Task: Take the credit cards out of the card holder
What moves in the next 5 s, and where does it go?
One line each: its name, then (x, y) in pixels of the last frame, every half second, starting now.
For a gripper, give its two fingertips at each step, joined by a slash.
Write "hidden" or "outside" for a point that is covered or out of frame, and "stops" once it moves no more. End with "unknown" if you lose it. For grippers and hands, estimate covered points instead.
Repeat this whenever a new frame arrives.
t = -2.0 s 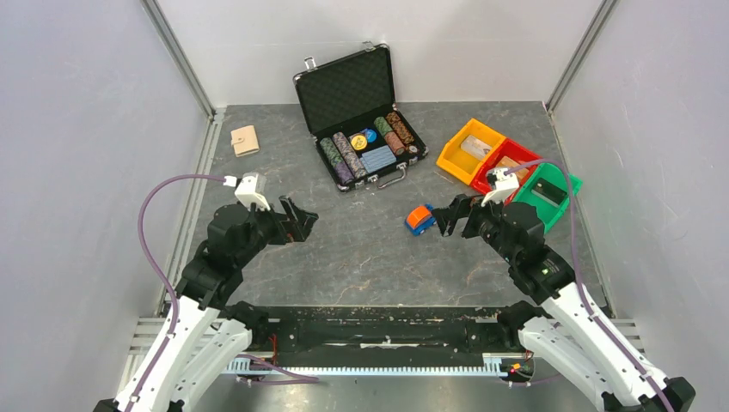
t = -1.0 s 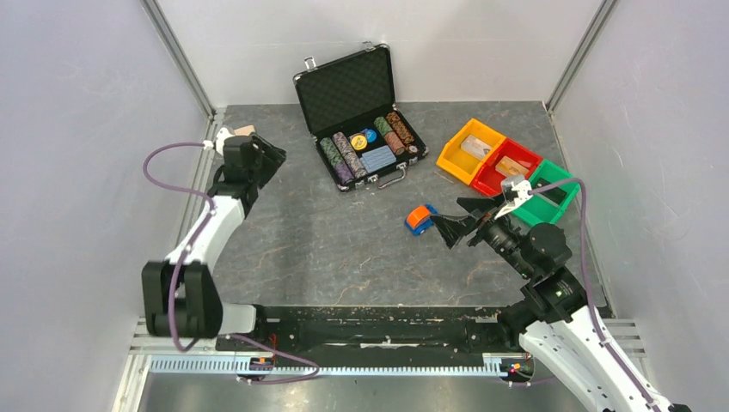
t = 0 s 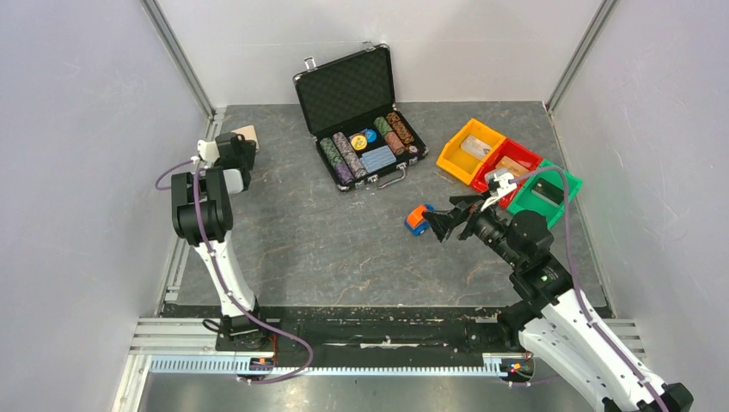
beige card holder: (245, 140) (245, 140) (245, 140) (245, 140) (245, 140) (245, 140) (245, 139) (246, 138) (249, 145) (258, 159) (291, 187)
robot's left gripper: (249, 152)/(251, 141) (246, 155)/(247, 149) (246, 154)/(246, 154) (253, 177)/(253, 177) (254, 192)/(255, 189) (237, 165)/(237, 152) (235, 157)/(235, 143) (236, 151)/(236, 149) (238, 152)/(238, 152) (245, 173)/(245, 173) (275, 197)/(275, 197)
robot's right gripper: (424, 211)/(449, 197) (422, 210)/(448, 197) (424, 210)/(448, 197) (426, 213)/(449, 200) (427, 222)/(449, 210) (428, 223)/(451, 212) (423, 221)/(447, 213) (421, 218)/(445, 210) (422, 217)/(446, 209) (428, 218)/(451, 208) (431, 225)/(454, 216)

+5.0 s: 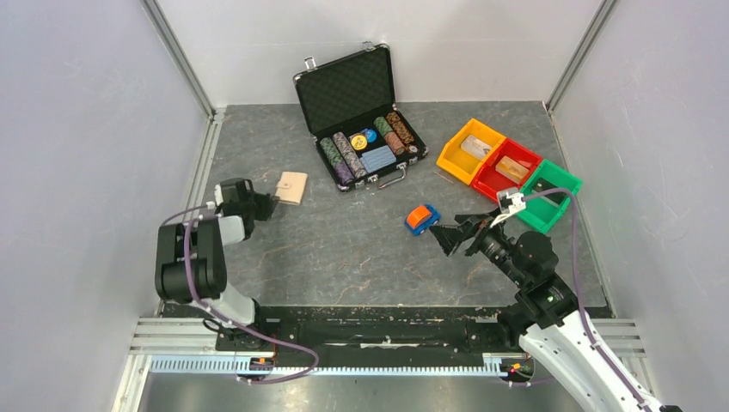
beige card holder: (292, 188) (322, 228) (338, 261) (338, 264) (338, 264) (338, 264) (338, 264) (339, 263) (339, 263) (340, 263) (350, 260)
robot's left gripper: (276, 198)/(276, 198) (303, 228)/(303, 228) (317, 263)/(319, 260) (291, 240)/(313, 223) (249, 234)/(278, 219) (237, 235)/(265, 220) (241, 235)/(269, 221) (253, 236)/(281, 224) (248, 236)/(275, 224) (250, 236)/(277, 224) (276, 239)/(302, 230)
robot's right gripper: (431, 225)/(454, 216) (434, 229)/(460, 222) (429, 236)/(445, 230) (399, 240)/(411, 233) (348, 259)/(359, 252) (331, 261)/(342, 253) (337, 260)/(342, 257) (345, 254)/(345, 254) (332, 257)/(343, 249) (338, 252)/(338, 252) (354, 240)/(354, 240)

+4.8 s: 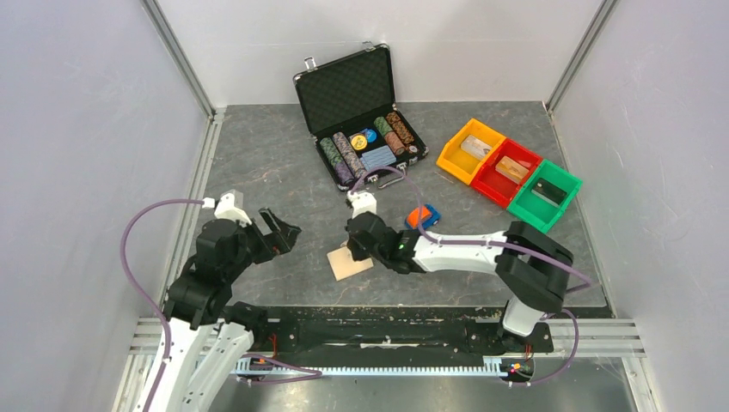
robot's left gripper: (271, 238)/(298, 228) (295, 248)/(317, 238) (310, 258)/(328, 247) (318, 259)/(337, 250) (317, 261)/(336, 253) (323, 251)/(327, 249) (337, 263)/(337, 263) (316, 254)/(330, 245) (349, 251)/(355, 248) (332, 262)/(339, 259) (332, 262)/(339, 259)
robot's right gripper: (351, 243)/(351, 243) (354, 243)/(354, 243) (353, 236)/(353, 236) (351, 233)/(351, 233) (348, 233)/(350, 230) (366, 243)/(378, 233) (383, 258)/(397, 253) (386, 258)/(399, 255) (383, 261)/(393, 259) (383, 266)/(394, 264) (377, 271)/(388, 270)

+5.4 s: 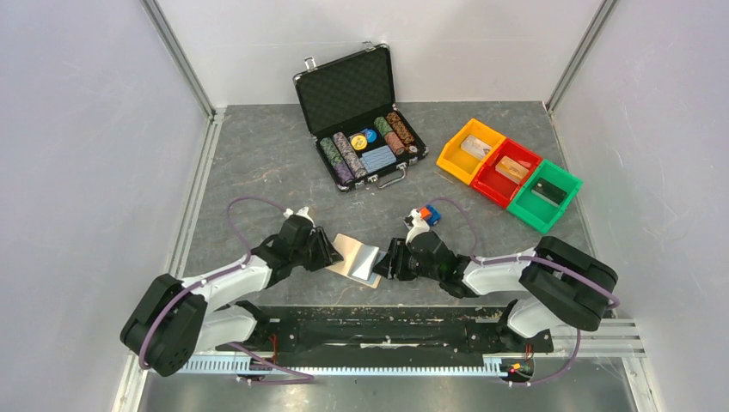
beige card holder: (354, 261) (365, 264) (367, 267) stops
robot's left gripper: (335, 262)/(342, 259) (350, 277)/(356, 274) (345, 272)/(356, 268) (333, 270)/(346, 266) (335, 276)/(346, 273) (342, 276)/(351, 274) (322, 268)/(339, 263) (320, 266)/(341, 259) (333, 264)/(357, 258) (336, 266)/(358, 261) (337, 257)/(360, 252)
robot's right gripper: (374, 268)/(384, 268) (382, 257)/(395, 256) (386, 258)/(400, 256) (376, 261)/(390, 259) (371, 260)/(385, 258) (358, 261)/(369, 259) (350, 265)/(360, 263) (349, 272)/(361, 269) (355, 271)/(361, 268) (358, 273)/(364, 270) (375, 252)/(386, 248)

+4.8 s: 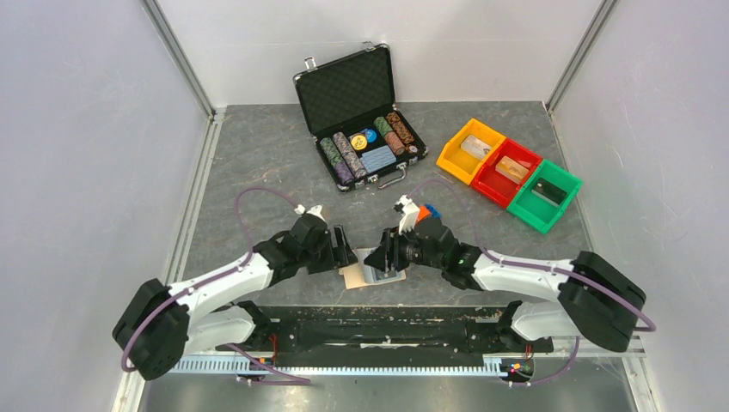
robot's left gripper: (332, 264)/(356, 259) (339, 261)/(364, 257) (340, 267)/(355, 265) (344, 270)/(350, 269) stops
robot's right gripper: (366, 260)/(375, 256) (381, 257)/(395, 253) (385, 266)/(398, 262) (387, 265)/(401, 261) (389, 262)/(406, 258) (386, 263)/(401, 259) (385, 264)/(399, 260) (386, 264)/(400, 260) (388, 264)/(401, 260) (385, 265)/(398, 261) (382, 268)/(394, 265)

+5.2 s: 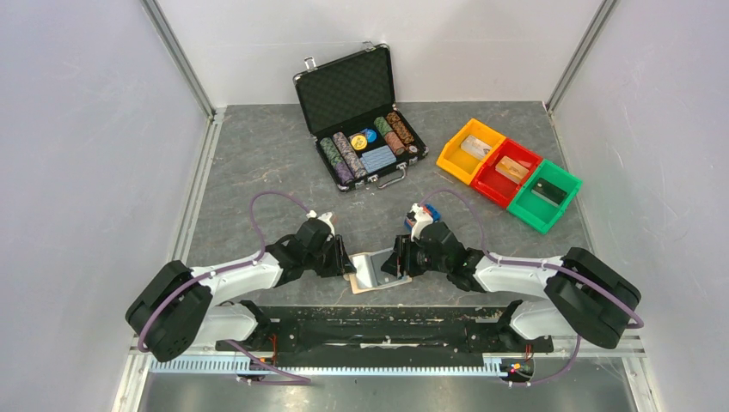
robot's left gripper: (348, 271)/(355, 270) (348, 271)/(355, 270) (346, 270)/(358, 268) (329, 261)/(349, 254) (327, 262)/(350, 255) (338, 270)/(354, 265) (346, 268)/(354, 266) (345, 265)/(353, 263) (358, 257)/(359, 257) (357, 269)/(357, 269) (357, 268)/(357, 268)
robot's right gripper: (382, 268)/(393, 265) (374, 263)/(384, 261) (367, 267)/(375, 265) (365, 271)/(372, 269) (362, 272)/(370, 270) (371, 268)/(379, 265) stops

